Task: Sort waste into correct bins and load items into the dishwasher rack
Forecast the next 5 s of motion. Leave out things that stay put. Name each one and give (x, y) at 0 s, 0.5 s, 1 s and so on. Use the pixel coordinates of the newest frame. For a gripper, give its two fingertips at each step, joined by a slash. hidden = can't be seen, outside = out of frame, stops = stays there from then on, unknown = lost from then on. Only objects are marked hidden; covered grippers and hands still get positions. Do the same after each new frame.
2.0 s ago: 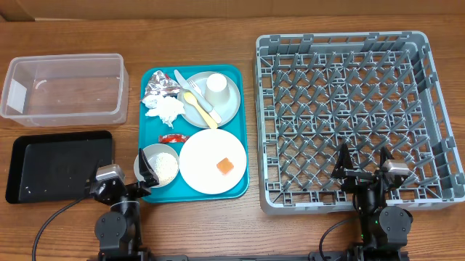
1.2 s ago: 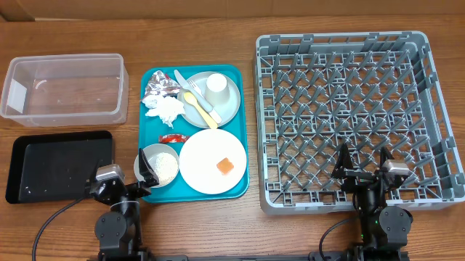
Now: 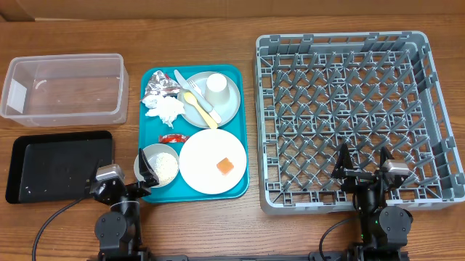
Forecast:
robot's left gripper: (102, 160)/(140, 150) (102, 160)/(140, 150) (115, 152)/(153, 149) (132, 147)/(171, 154) (144, 157)/(181, 167) (139, 153)/(175, 153) (139, 170)/(177, 159) (149, 167)/(187, 158) (164, 164)/(199, 158) (156, 168)/(185, 161) (162, 168)/(191, 163)

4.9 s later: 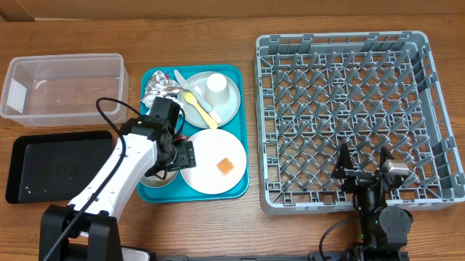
small grey bowl: (156, 165) (156, 165) (156, 165) (156, 165) (156, 165) (156, 167) (153, 173) (151, 162) (131, 155) (90, 153) (72, 154)
white rice: (164, 167) (164, 167) (164, 167) (164, 167) (164, 167) (163, 169) (160, 176) (157, 166) (135, 161) (94, 159) (77, 159)
robot's left gripper: (161, 168)/(189, 162) (166, 170)/(190, 165) (169, 168)/(187, 165) (169, 168)/(187, 164) (171, 169)/(184, 167) (174, 169)/(180, 168) (174, 170)/(175, 170) (172, 163)/(172, 163) (159, 143)/(159, 143) (94, 141)/(94, 141) (83, 136)/(83, 135)

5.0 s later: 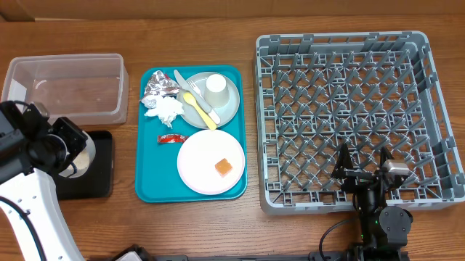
small grey bowl: (72, 154) (78, 147) (72, 145) (71, 142) (77, 141) (74, 143) (75, 142) (73, 142) (68, 142) (63, 141) (60, 139)
white rice: (77, 159) (81, 154) (75, 154) (73, 153) (78, 152) (76, 156) (76, 156) (76, 158) (75, 163) (75, 170) (76, 172)
robot's left gripper: (83, 136)/(83, 135) (87, 133)/(87, 132) (77, 134)/(77, 134) (78, 131)/(78, 131) (81, 132)/(81, 132) (75, 138)/(76, 138) (75, 138)/(76, 138) (75, 134)/(75, 134) (66, 141)/(66, 141) (63, 137)/(63, 137) (60, 138)/(60, 138)

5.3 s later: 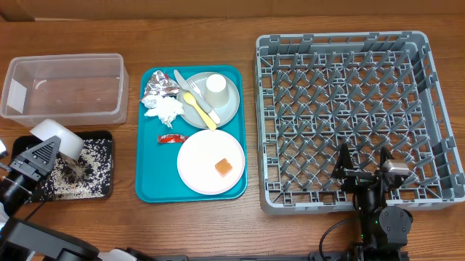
small grey bowl: (58, 140) (56, 136) (56, 136) (56, 137) (55, 137) (59, 140) (64, 139) (91, 143) (132, 162) (152, 173) (153, 173)
robot's left gripper: (57, 138)/(57, 138) (55, 136)/(55, 136) (56, 136)/(56, 136) (56, 137)/(56, 137) (56, 137)/(56, 137) (60, 139)/(60, 139) (62, 135)/(62, 135) (111, 136)/(111, 136) (154, 158)/(155, 158) (175, 161)/(175, 161) (167, 165)/(169, 165)

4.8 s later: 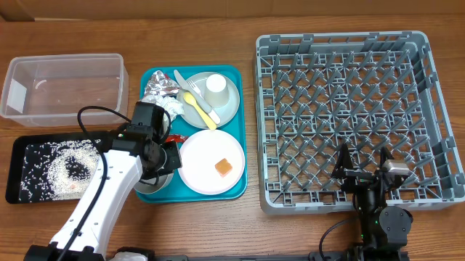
robot's left gripper: (170, 165)/(170, 165) (169, 163)/(171, 162) (156, 147)/(181, 141) (134, 146)/(174, 135) (68, 158)/(104, 127) (53, 171)/(83, 134) (40, 179)/(62, 138) (31, 187)/(48, 143) stops
robot's right gripper: (345, 145)/(383, 148) (345, 145)/(383, 148) (345, 145)/(383, 148) (345, 145)/(383, 148) (347, 142)/(386, 145) (330, 155)/(350, 140) (338, 167)/(364, 140) (314, 119)/(340, 92) (199, 107)/(234, 86) (172, 155)/(202, 134) (168, 174)/(195, 155)

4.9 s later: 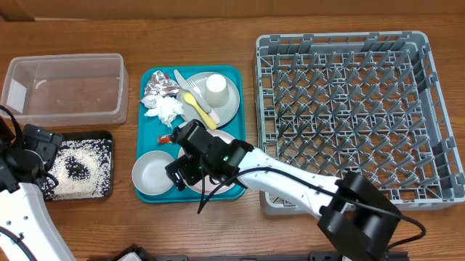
small grey bowl: (155, 173) (155, 173) (155, 173) (154, 173) (153, 178) (194, 138) (245, 87) (314, 49) (371, 46) (374, 53) (360, 55)
robot's right gripper: (170, 176)/(197, 156) (167, 176)/(194, 159) (173, 171)/(188, 163) (170, 177)/(180, 170) (173, 175)/(178, 172) (179, 160)/(179, 160) (221, 99)/(221, 99) (355, 50)/(355, 50) (395, 43)/(397, 43) (386, 57)/(387, 57) (363, 60)/(363, 60)

